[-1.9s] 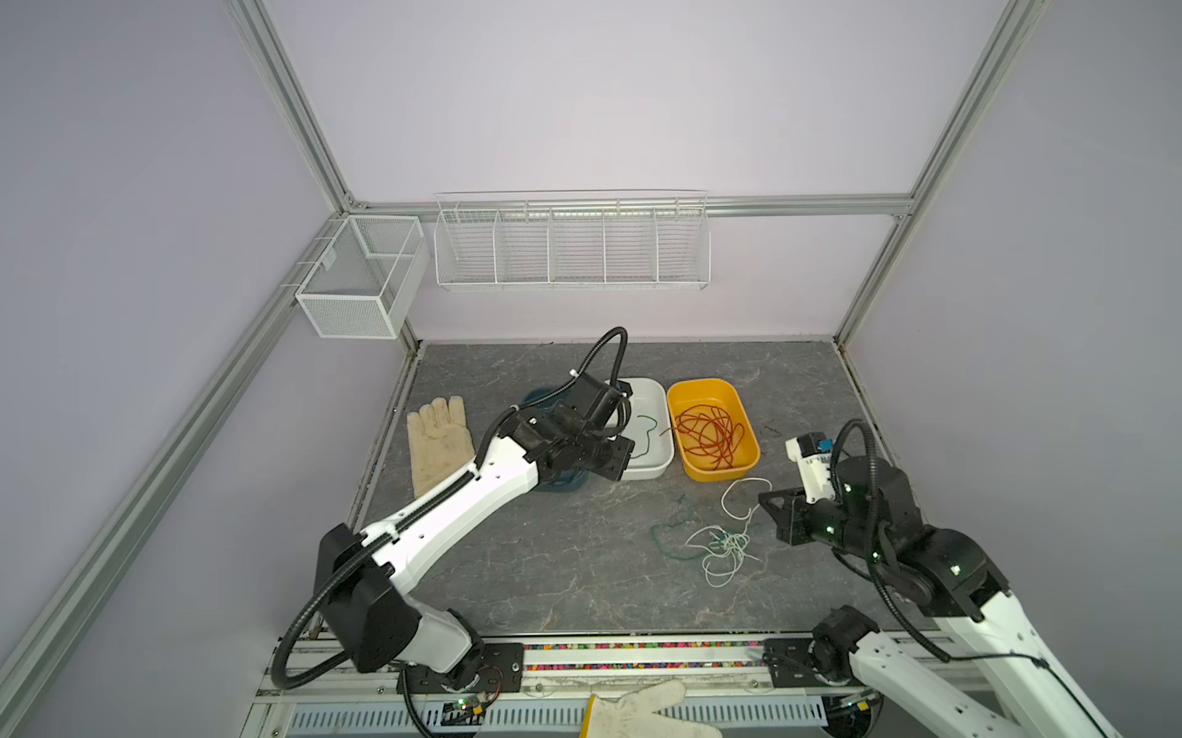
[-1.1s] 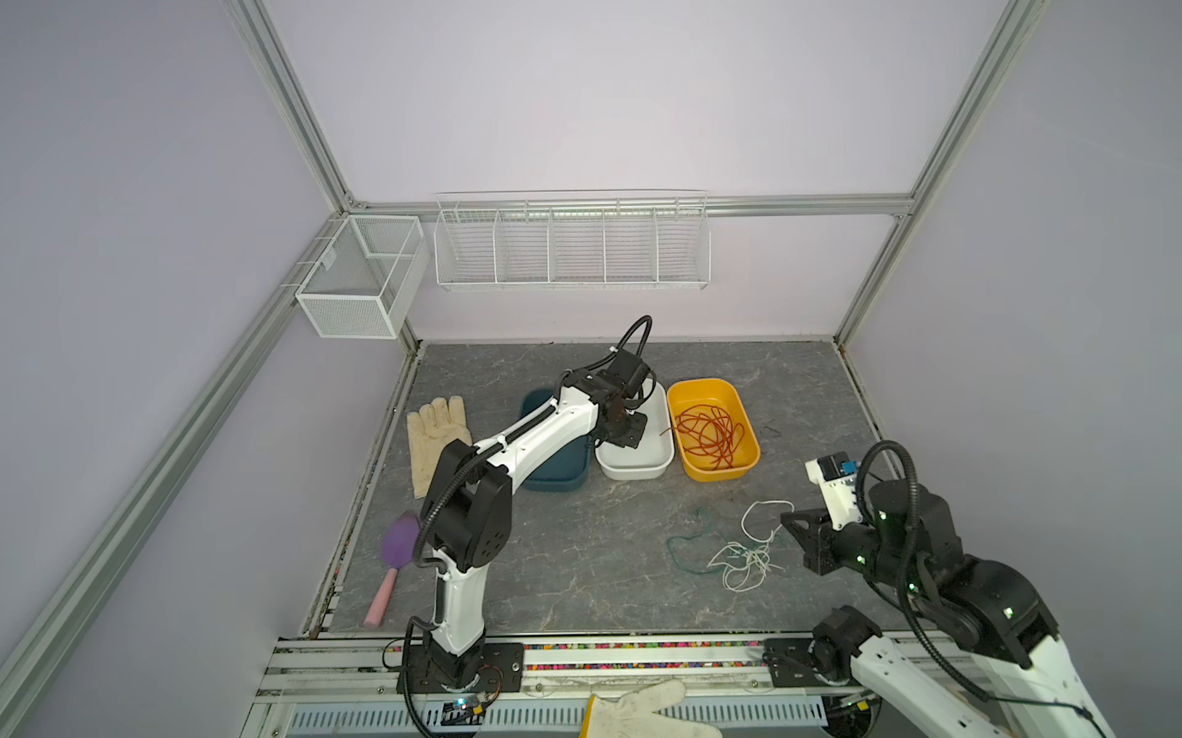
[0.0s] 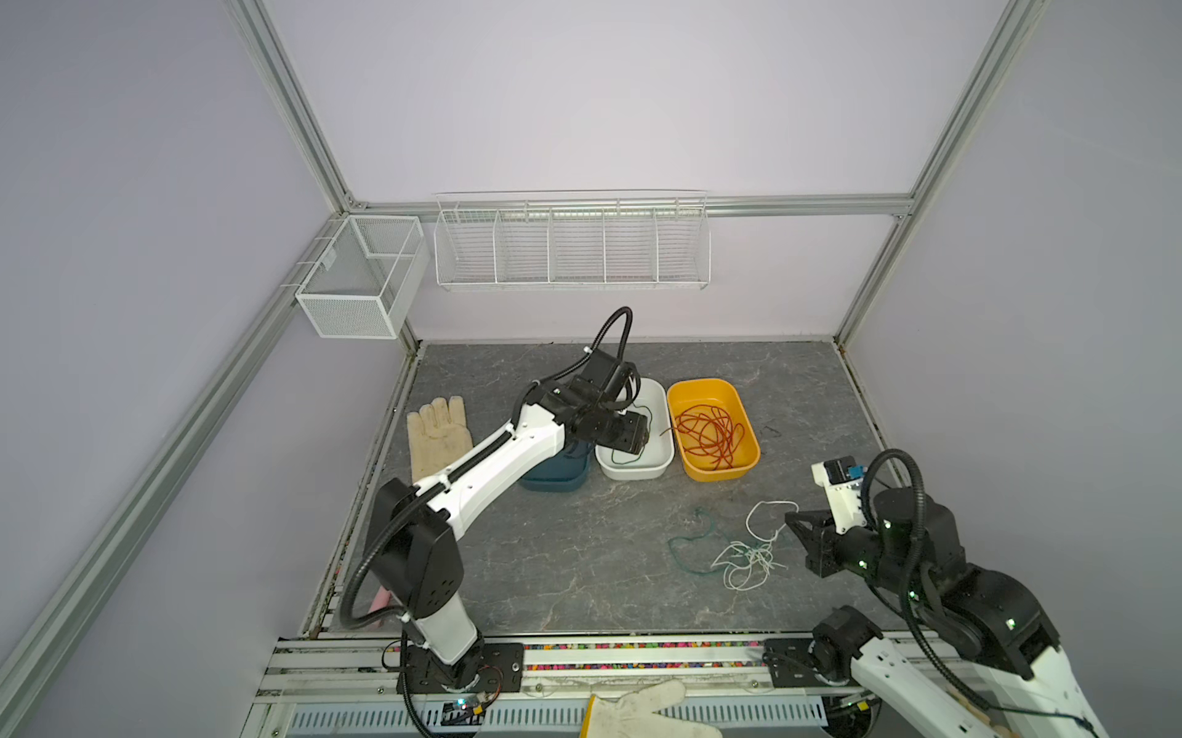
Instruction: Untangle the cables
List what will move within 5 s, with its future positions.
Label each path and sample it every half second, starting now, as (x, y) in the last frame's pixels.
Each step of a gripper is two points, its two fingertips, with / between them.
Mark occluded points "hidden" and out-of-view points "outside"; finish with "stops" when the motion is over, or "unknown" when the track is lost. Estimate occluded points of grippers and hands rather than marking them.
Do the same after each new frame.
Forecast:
green cable: (702, 553) (702, 553) (702, 553) (701, 554) (700, 555) (692, 553) (661, 551) (606, 590) (573, 614) (576, 613) (584, 592)
green cable: (754, 555) (754, 555) (754, 555) (753, 555) (752, 555) (736, 550) (698, 544) (663, 563) (641, 574) (597, 627) (629, 593)
white cable: (739, 557) (739, 557) (739, 557) (739, 557) (739, 557) (722, 555) (678, 552) (646, 577) (621, 598) (602, 627) (618, 604)
white cable: (765, 526) (765, 526) (765, 526) (765, 526) (765, 526) (765, 525) (757, 524) (755, 524) (748, 522) (654, 585) (642, 590)
white cable: (748, 570) (748, 570) (748, 570) (747, 570) (746, 570) (735, 564) (707, 560) (674, 568) (648, 583) (608, 627) (632, 606)
left gripper: (648, 435)/(637, 448) (678, 520)/(667, 539) (713, 535)/(698, 555) (714, 536)/(701, 550) (704, 538)/(699, 544) (678, 537)/(674, 540) (622, 545)/(618, 548) (552, 579)/(549, 583) (517, 600)/(513, 603) (552, 577)/(549, 581) (562, 565)/(559, 568)
right gripper: (787, 515)/(787, 520) (787, 515)/(787, 520) (787, 515)/(787, 520) (787, 515)/(787, 520) (787, 515)/(787, 520) (789, 514)/(789, 519) (791, 511)/(791, 516) (798, 509)/(798, 515) (798, 498)/(798, 504) (680, 528)/(704, 552) (645, 564)/(667, 587)

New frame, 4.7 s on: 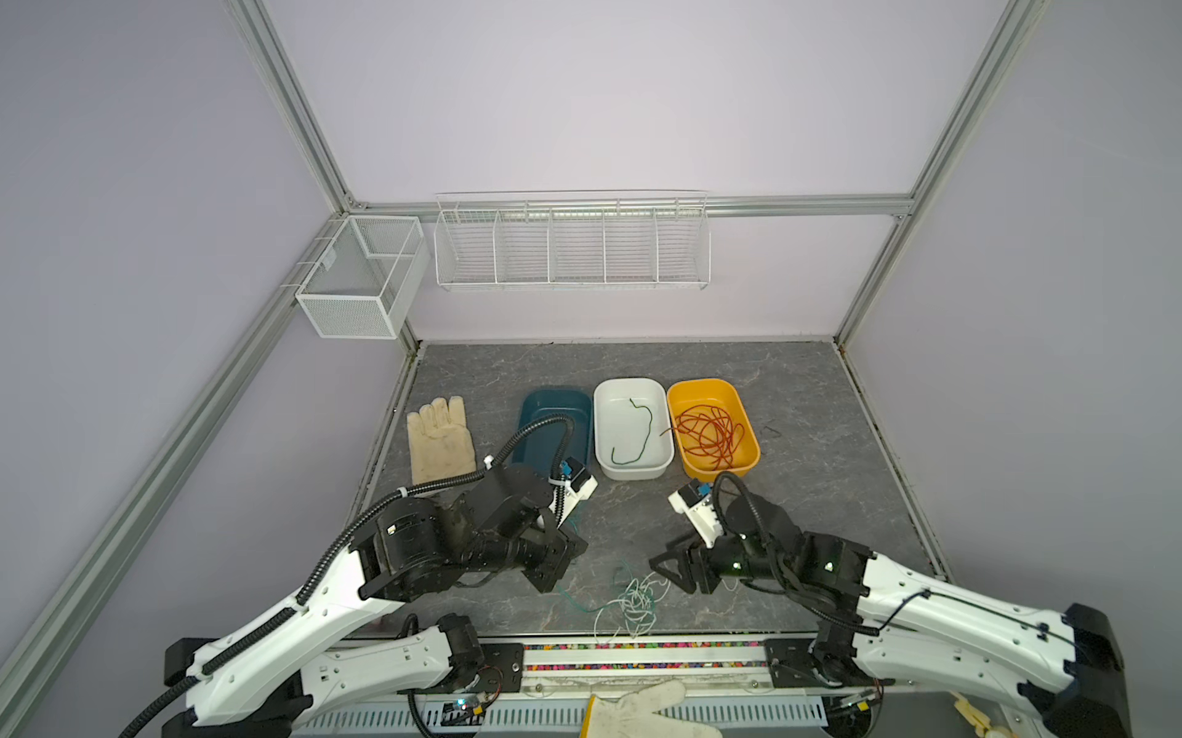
green cable: (587, 596) (582, 590) (577, 583) (572, 607) (570, 609) (605, 559) (640, 486) (640, 444) (632, 443) stops
green cable: (632, 600) (627, 589) (623, 578) (695, 535) (734, 530) (739, 531) (748, 532) stops
white cable: (622, 609) (615, 601) (608, 593) (656, 553) (708, 535) (717, 545) (728, 545) (746, 542) stops
white cable: (648, 592) (638, 588) (629, 583) (693, 530) (731, 518) (737, 521) (746, 521) stops
white cable: (637, 613) (629, 601) (621, 589) (700, 587) (724, 589) (727, 589) (730, 586) stops
left gripper: (565, 566)/(561, 570) (561, 564)/(557, 567) (556, 561)/(553, 565) (529, 590)/(525, 593) (529, 590)/(526, 594) (569, 542)/(566, 546) (616, 468)/(612, 472) (639, 424)/(635, 428) (638, 422)/(629, 429) (645, 425)/(630, 438) (655, 441)/(640, 457)
right gripper: (650, 561)/(678, 587) (641, 565)/(660, 587) (632, 570)/(642, 587) (700, 520)/(700, 527) (738, 509)/(737, 515) (741, 509)/(740, 515) (750, 508)/(750, 514) (768, 506)/(768, 511) stops

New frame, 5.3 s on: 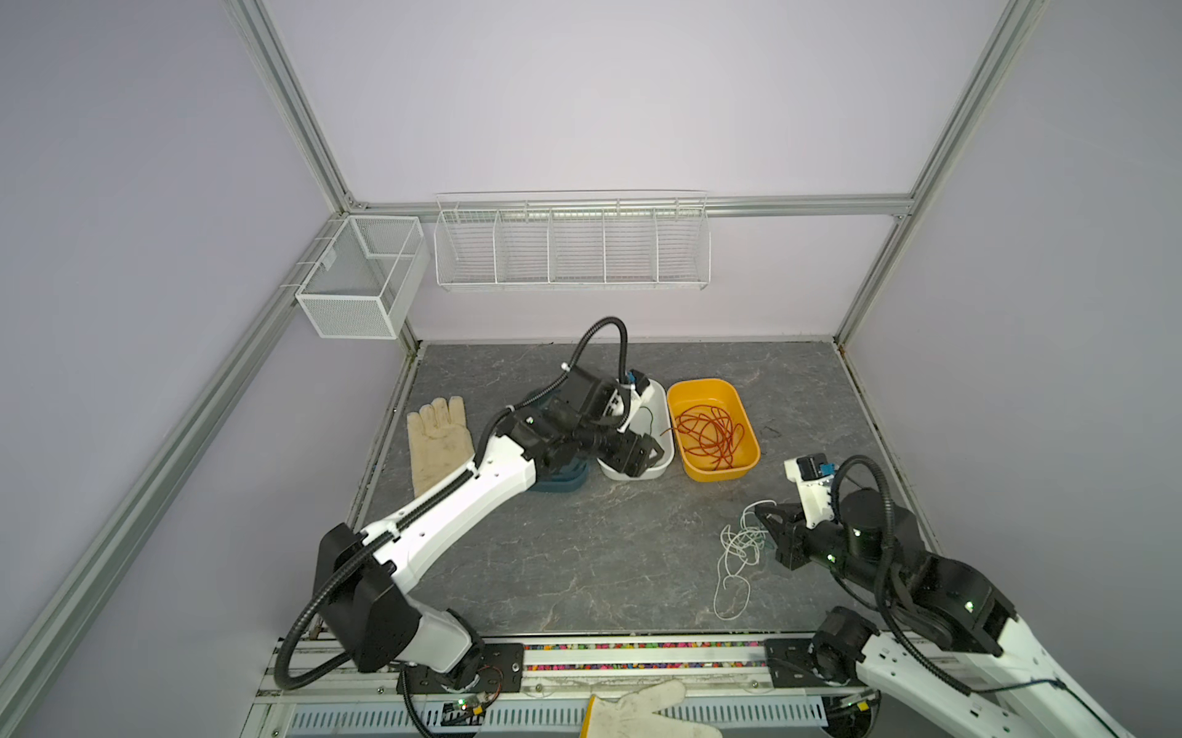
green cable: (752, 537) (747, 537) (743, 537) (739, 537) (688, 535) (638, 539) (629, 538) (629, 535) stops
white cable: (737, 544) (733, 542) (730, 541) (726, 539) (655, 531) (558, 515) (529, 500) (519, 487) (529, 459) (551, 421) (552, 427)
white cable: (752, 520) (747, 517) (743, 514) (739, 511) (718, 508) (704, 525) (703, 528) (703, 526) (707, 523) (714, 519) (716, 519)
white cable: (733, 579) (731, 579) (729, 579) (728, 579) (690, 587) (636, 575) (630, 571) (638, 570) (643, 570) stops
left gripper: (661, 450)/(646, 469) (681, 480)/(669, 497) (701, 510)/(691, 525) (720, 541)/(713, 553) (620, 538)/(618, 544) (492, 507)/(493, 513) (482, 487)/(483, 492) (503, 470)/(504, 475) (525, 453)/(524, 459) (548, 437)/(546, 442) (557, 430)/(555, 440)

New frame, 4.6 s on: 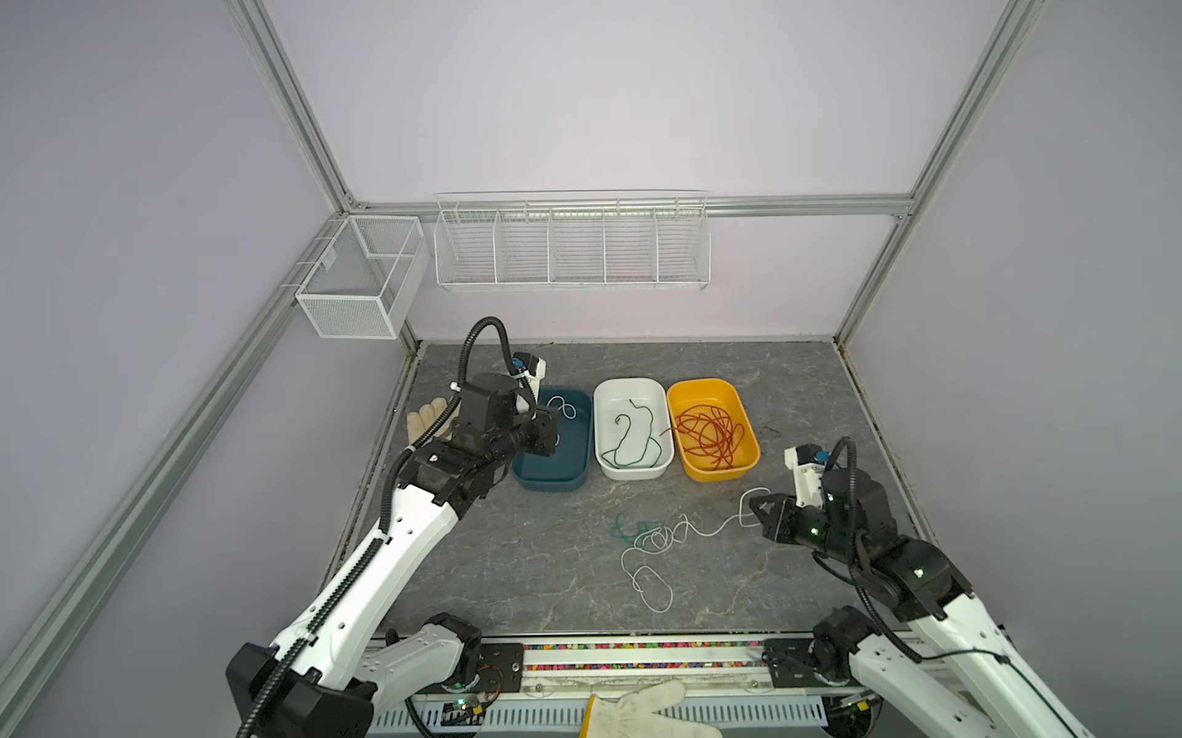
green cable: (637, 533) (639, 533) (640, 533) (641, 533) (641, 533) (642, 531) (644, 529) (638, 526) (607, 518) (576, 510) (579, 497)
white cable: (556, 413) (552, 430) (547, 447) stops
white cable: (648, 570) (650, 570) (651, 570) (652, 570) (652, 570) (653, 571) (655, 571) (648, 570) (607, 563) (567, 555) (577, 523)
left gripper: (552, 434)/(550, 439) (559, 429)/(556, 440) (565, 425)/(562, 441) (590, 451)/(585, 471) (634, 508)/(627, 531) (636, 512)/(631, 528) (639, 515)/(634, 525) (634, 517)/(631, 521) (603, 512)/(599, 515) (571, 506)/(567, 510) (569, 495)/(565, 499)

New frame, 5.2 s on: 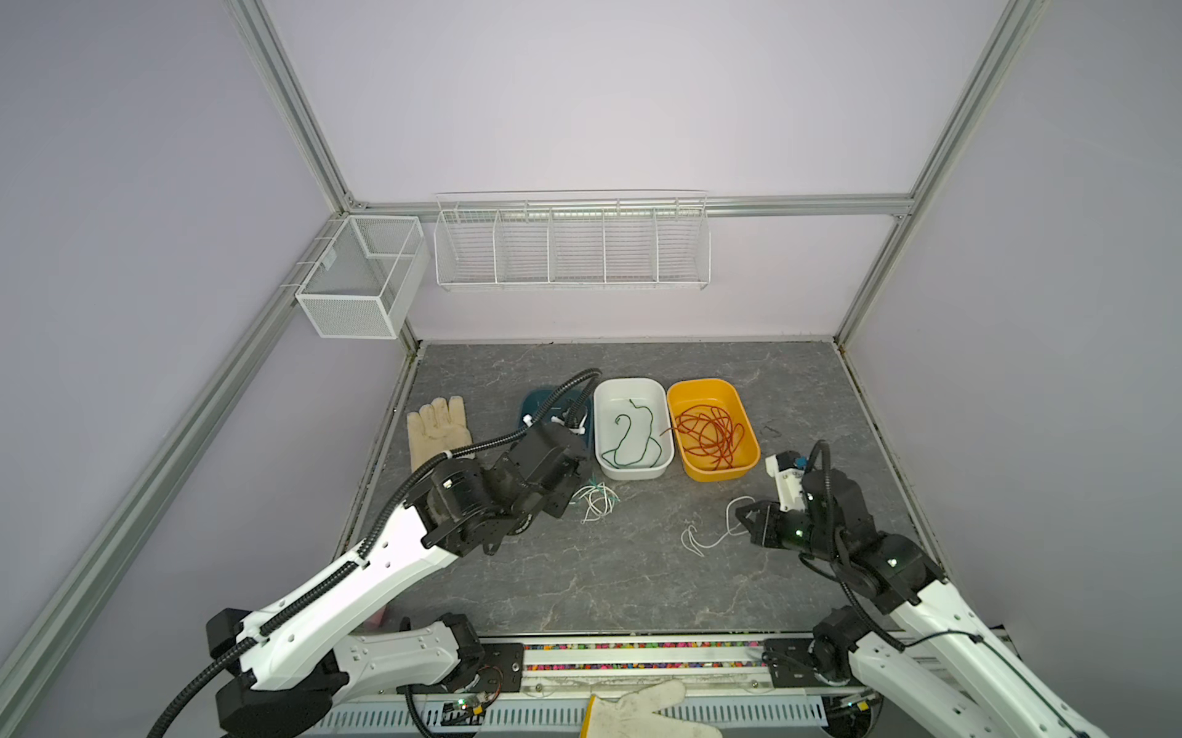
green cable: (589, 491) (571, 515) (558, 522) (556, 517) (555, 513) stops
white cable: (715, 528) (642, 454) (572, 415) (560, 427) (558, 440) stops
white cable: (595, 504) (581, 533) (574, 566) (570, 555) (571, 557) (574, 561) (571, 555) (568, 553) (570, 558) (599, 562) (703, 543)
left gripper: (576, 489)/(573, 493) (554, 517)/(551, 520) (537, 532)/(534, 536) (533, 530)/(529, 534) (531, 526)/(527, 530) stops
right gripper: (737, 509)/(737, 515) (665, 428)/(665, 434) (587, 383)/(587, 388) (566, 401)/(567, 407) (564, 417)/(572, 430) (581, 439)/(603, 459) (587, 500)/(622, 520) (577, 541)/(613, 558) (575, 546)/(601, 560) (615, 533)/(617, 538) (717, 521)/(718, 527)

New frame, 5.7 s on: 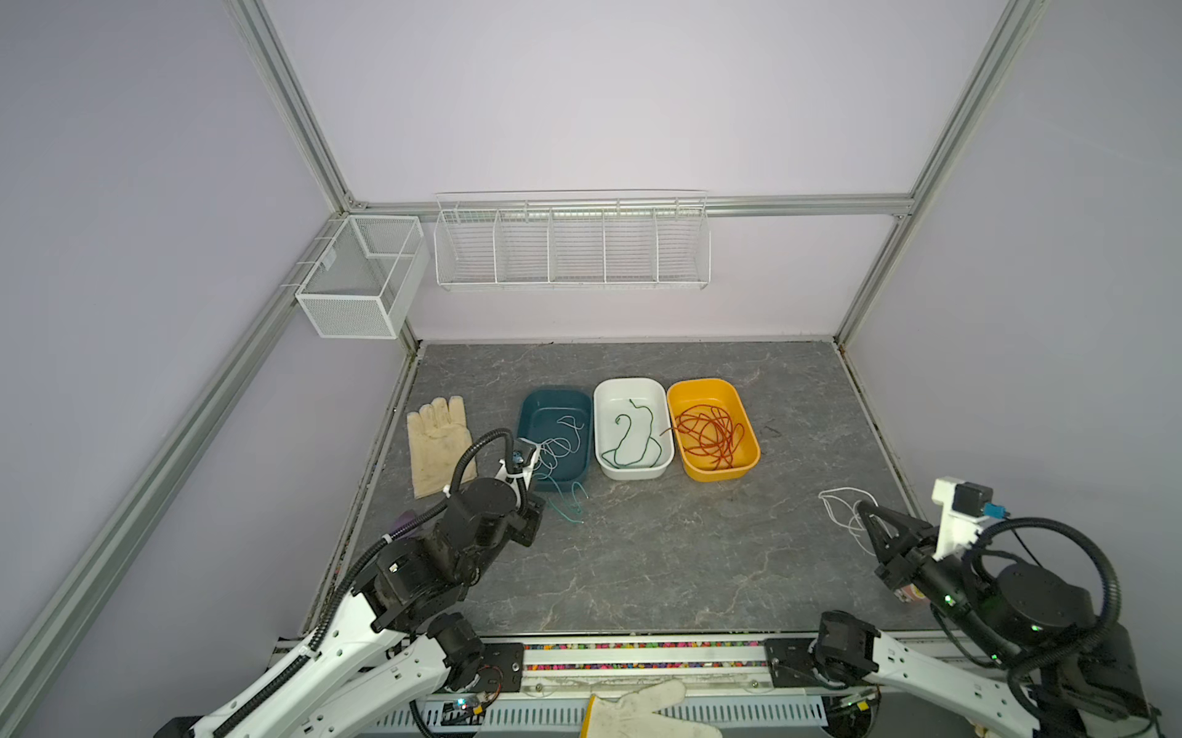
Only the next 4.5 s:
green cable: (563, 504) (563, 505) (562, 507) (560, 508) (560, 509) (595, 482) (629, 458) (642, 447) stops
white cable: (848, 515) (722, 487) (636, 463) (575, 442) (550, 441) stops
left gripper: (536, 515)/(532, 518) (533, 517)/(529, 521) (530, 520)/(527, 523) (527, 521)/(524, 525) (526, 522)/(523, 526) (570, 488)/(566, 492) (617, 456)/(614, 460) (636, 442)/(633, 445) stops
right gripper: (861, 506)/(859, 511) (722, 455)/(722, 461) (634, 424)/(635, 429) (580, 404)/(581, 410) (561, 400)/(565, 410) (634, 396)/(640, 411) (670, 403)/(683, 421) (674, 415)/(694, 436) (679, 423)/(698, 443) (690, 428)/(702, 444)

